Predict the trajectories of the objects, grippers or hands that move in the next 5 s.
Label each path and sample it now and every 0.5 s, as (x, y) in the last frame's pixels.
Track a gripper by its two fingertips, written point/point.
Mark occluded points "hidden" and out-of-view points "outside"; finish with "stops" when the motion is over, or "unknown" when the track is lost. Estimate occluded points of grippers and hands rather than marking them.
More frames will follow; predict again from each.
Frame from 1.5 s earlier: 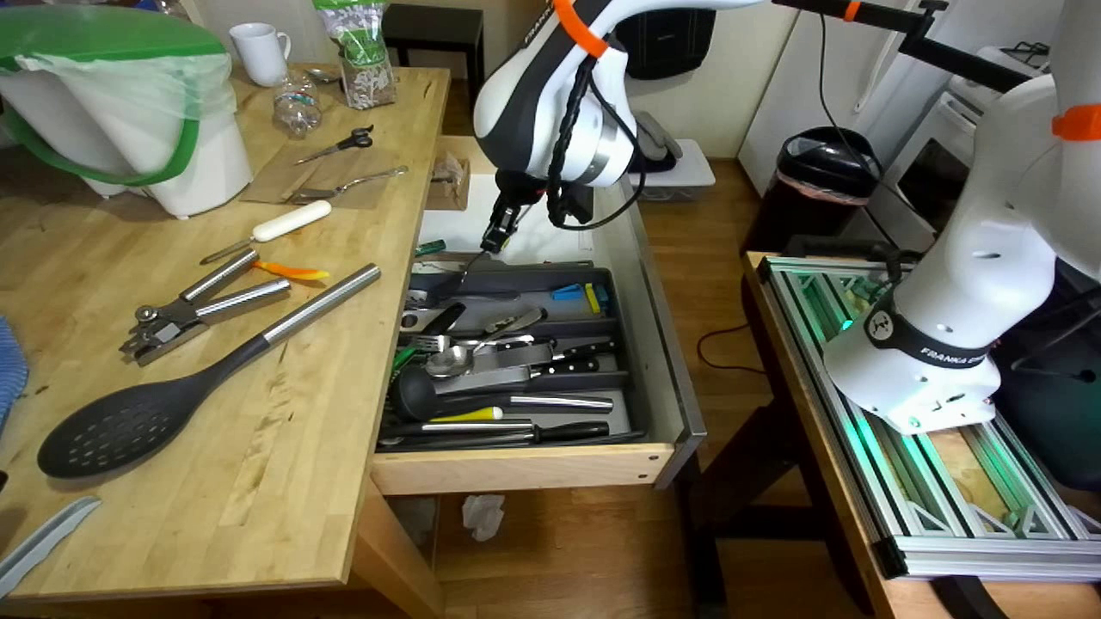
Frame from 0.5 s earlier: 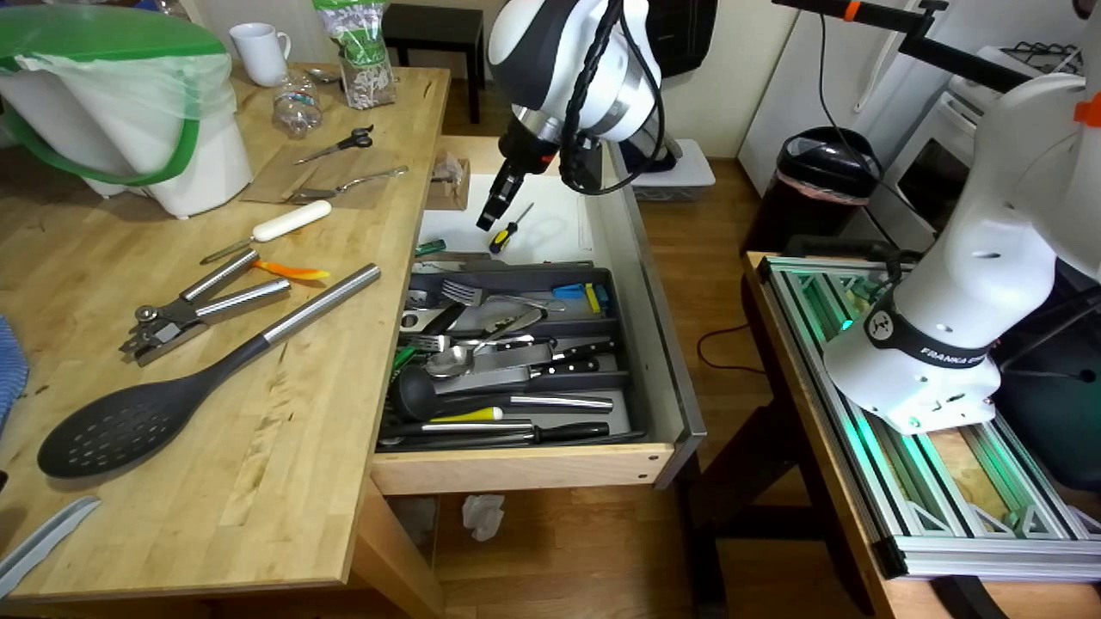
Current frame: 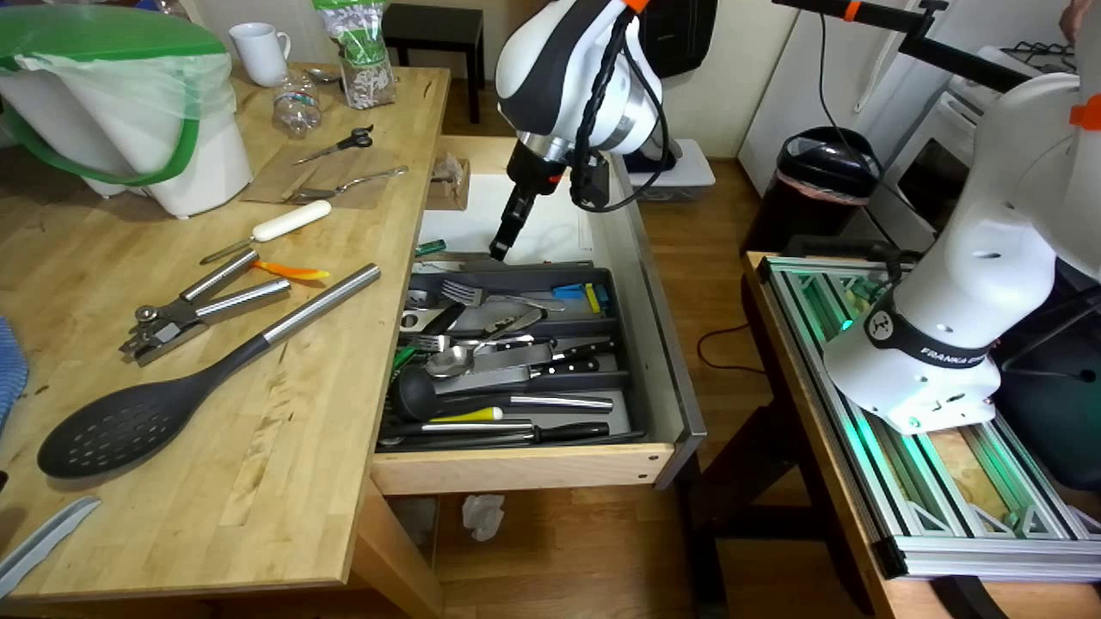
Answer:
silver fork: (501, 299) (501, 299) (501, 299) (501, 299) (501, 299) (499, 282) (498, 262) (503, 243) (506, 224) (489, 216) (476, 224)
gripper: (503, 240)/(497, 258) (513, 258)/(504, 287) (509, 282)/(505, 299) (504, 290)/(502, 298) (500, 294)/(499, 303) (495, 296)/(495, 299) (486, 265)/(485, 268) (501, 240)/(499, 243) (503, 222)/(500, 224) (490, 219)/(487, 221) (470, 256)/(468, 259)

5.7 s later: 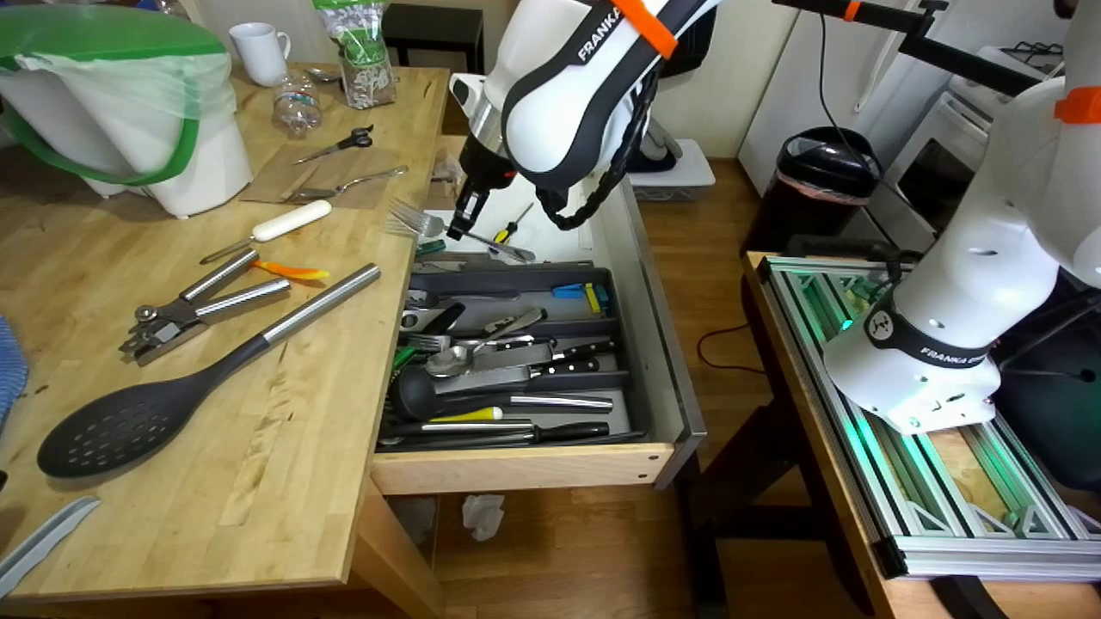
silver fork: (458, 234) (428, 206) (393, 198) (359, 220) (354, 219) (333, 221) (314, 231) stops
gripper: (454, 234)/(453, 238) (425, 198)/(424, 202) (394, 192)/(394, 195) (358, 223)/(359, 227) (357, 223)/(358, 226) (337, 219)/(338, 222) (313, 232)/(315, 236) (311, 230)/(320, 243) (342, 187)/(353, 222) (405, 199)/(404, 238) (454, 280)/(470, 322)

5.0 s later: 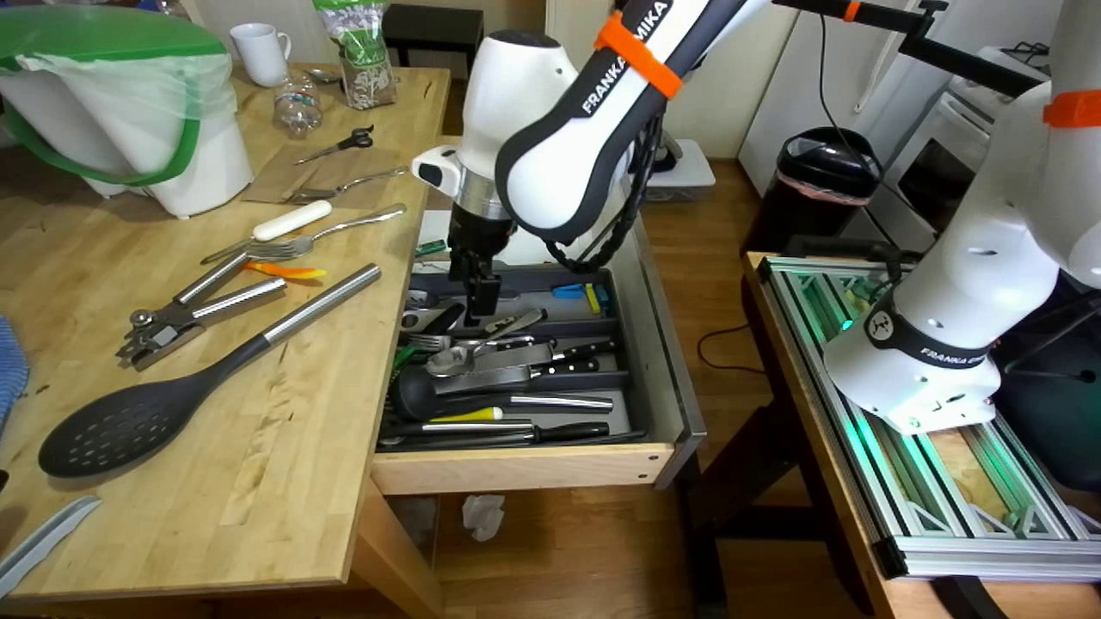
silver spoon: (473, 352) (473, 352) (473, 352) (473, 352) (473, 352) (473, 352) (475, 352) (477, 350) (474, 345) (471, 336) (473, 306)
gripper: (454, 280)/(470, 322) (462, 296)/(483, 338) (459, 313)/(482, 354) (471, 318)/(494, 353) (475, 329)/(493, 355) (478, 337)/(490, 353) (480, 342)/(487, 351) (482, 342)/(485, 347) (481, 340)/(484, 344) (475, 333)/(478, 337) (478, 300)/(479, 304)

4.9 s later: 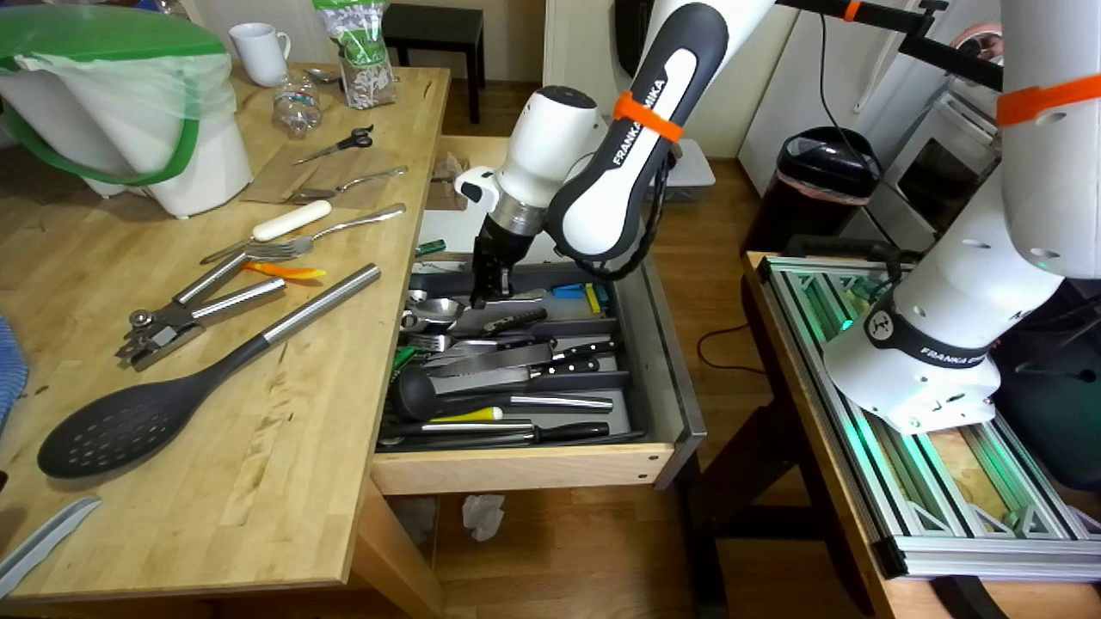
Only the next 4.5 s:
silver spoon: (471, 308) (483, 295) (493, 283) (485, 280) (471, 278) (464, 283) (461, 291) (457, 292) stops
gripper: (475, 303)/(477, 307) (495, 283)/(495, 287) (495, 282)/(495, 286) (487, 276)/(487, 280) (470, 276)/(470, 279) (463, 284)/(463, 287) (461, 289)/(461, 293) (455, 292)/(455, 295) (450, 289)/(451, 298) (449, 274)/(451, 302)

